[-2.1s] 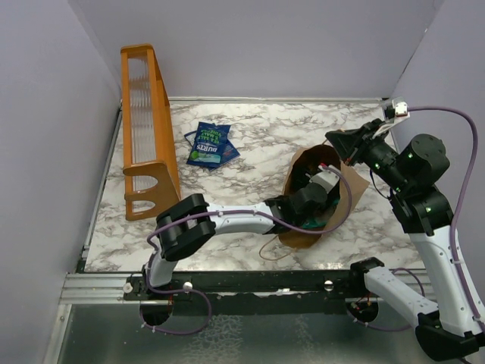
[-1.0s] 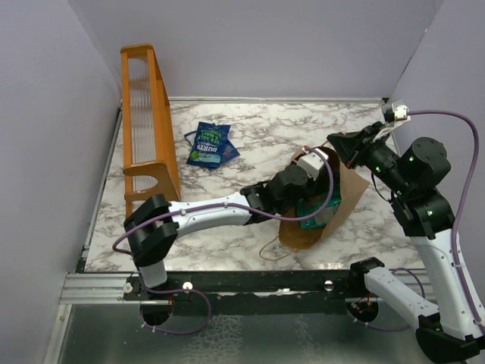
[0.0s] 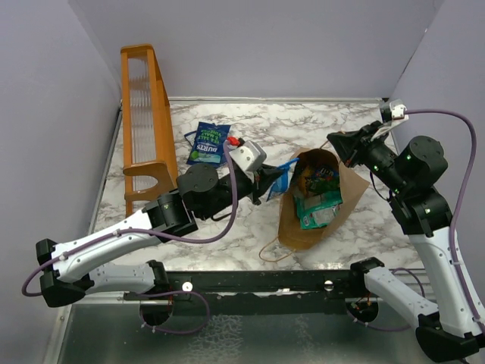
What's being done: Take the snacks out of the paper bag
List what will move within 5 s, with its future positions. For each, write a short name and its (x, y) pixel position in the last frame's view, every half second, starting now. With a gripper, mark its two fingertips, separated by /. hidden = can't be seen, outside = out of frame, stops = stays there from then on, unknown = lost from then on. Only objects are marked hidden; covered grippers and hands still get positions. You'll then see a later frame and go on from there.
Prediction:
small blue candy packet: (282, 179) (243, 150) hidden (206, 184) (203, 184) (199, 180) (199, 180) hidden hidden (199, 180) (199, 180)
robot's left gripper: (282, 169)/(282, 170) (242, 145)/(242, 146) (216, 146)/(216, 146) (208, 165)/(209, 165) (202, 169)/(204, 169) (200, 168)/(210, 169) (207, 155)/(226, 154) (237, 166)/(255, 168) (258, 180)/(273, 184) (309, 207)/(314, 210) (316, 205)/(318, 207)

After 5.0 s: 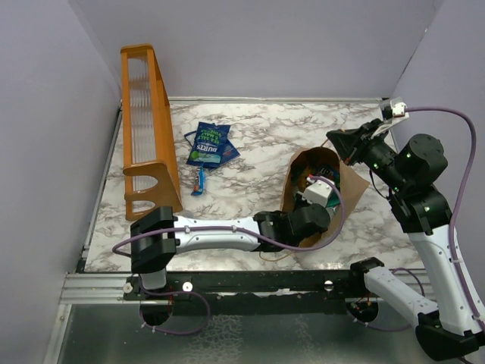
yellow M&M's packet: (304, 180) (303, 180) (302, 179) hidden hidden hidden hidden hidden hidden (283, 183) hidden
robot's left gripper: (315, 205)/(318, 207) (308, 200)/(310, 201) (306, 191)/(310, 192) (299, 189)/(310, 193) (298, 182)/(307, 186) (299, 178)/(304, 180) (298, 179)/(298, 179) (298, 190)/(298, 190) (287, 194)/(288, 195) (275, 191)/(275, 191) (251, 175)/(252, 176)

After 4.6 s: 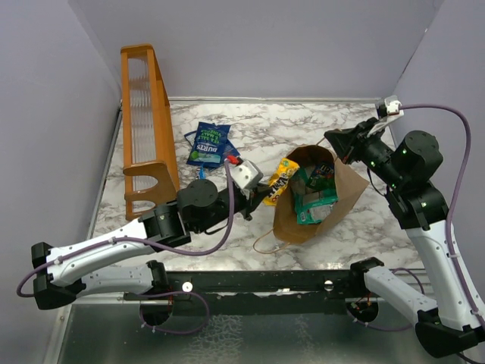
yellow M&M's packet: (280, 181) hidden hidden hidden (214, 184) (211, 184) hidden hidden hidden (210, 184) (210, 184)
robot's left gripper: (272, 188)/(272, 189) (247, 173)/(248, 174) (224, 165)/(224, 165) (218, 178)/(218, 178) (218, 185)/(218, 186) (210, 185)/(219, 187) (218, 167)/(235, 169) (265, 189)/(280, 197) (299, 203)/(310, 212) (317, 203)/(320, 206) (320, 199)/(323, 201)

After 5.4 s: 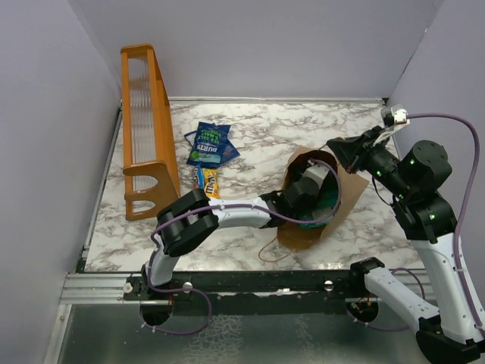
dark green snack packet: hidden hidden hidden hidden hidden hidden (320, 177) hidden hidden hidden (330, 180)
robot's left gripper: (309, 184)/(318, 190) (312, 173)/(326, 180) (310, 165)/(324, 172) (316, 172)/(317, 172) (317, 177)/(318, 177) (306, 198)/(313, 205) (321, 205)/(324, 207) (320, 193)/(321, 194) (311, 177)/(329, 184) (319, 172)/(334, 180) (321, 181)/(321, 182)
robot's right gripper: (329, 140)/(329, 140) (328, 142)/(328, 141) (327, 142)/(327, 142) (328, 141)/(328, 141) (331, 136)/(331, 136) (333, 132)/(333, 132) (327, 132)/(327, 132) (320, 136)/(320, 136) (317, 139)/(317, 139) (316, 141)/(316, 141) (328, 149)/(328, 149)

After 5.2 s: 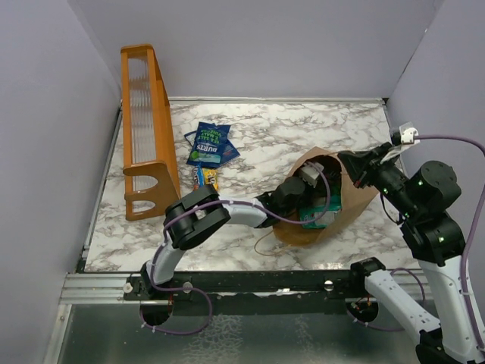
brown paper bag: (324, 196) (325, 199) (328, 202) (328, 202) (329, 199) (322, 200) (306, 203) (300, 203) (299, 202) stops
teal snack pouch: (319, 210) (323, 212) (326, 214) (326, 214) (326, 212) (317, 212) (301, 213) (295, 214) (296, 213) (301, 211) (301, 212)
dark green snack packet: (330, 180) (331, 182) (332, 185) (332, 185) (332, 184) (323, 185) (304, 188) (296, 188) stops
robot's left gripper: (318, 182)/(318, 182) (320, 188)/(320, 188) (315, 200)/(321, 209) (289, 201)/(300, 218) (277, 186)/(295, 198) (281, 175)/(296, 184) (261, 181)/(278, 193) (266, 214)/(281, 229) (252, 218)/(271, 229) (249, 221)/(267, 227) (254, 216)/(267, 227)
robot's right gripper: (340, 151)/(340, 151) (354, 151)/(354, 151) (352, 148)/(353, 148) (342, 135)/(343, 135) (339, 129)/(340, 128) (331, 110)/(331, 110) (300, 152)/(300, 152) (300, 157)/(300, 157) (304, 154)/(304, 154) (310, 163)/(310, 163) (307, 157)/(307, 157)

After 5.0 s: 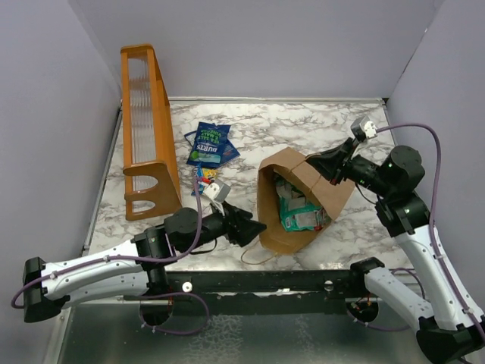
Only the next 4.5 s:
teal snack pouch: (301, 212) (306, 209) (304, 212) (302, 214) (302, 213) (302, 213) (305, 209) (307, 204) stops
robot's left gripper: (255, 217)/(267, 227) (281, 222)/(287, 236) (300, 225)/(300, 230) (290, 230)/(292, 238) (298, 231)/(299, 241) (299, 232)/(299, 245) (298, 222)/(299, 236) (294, 214)/(294, 215) (300, 206)/(300, 207) (303, 214)/(305, 232)

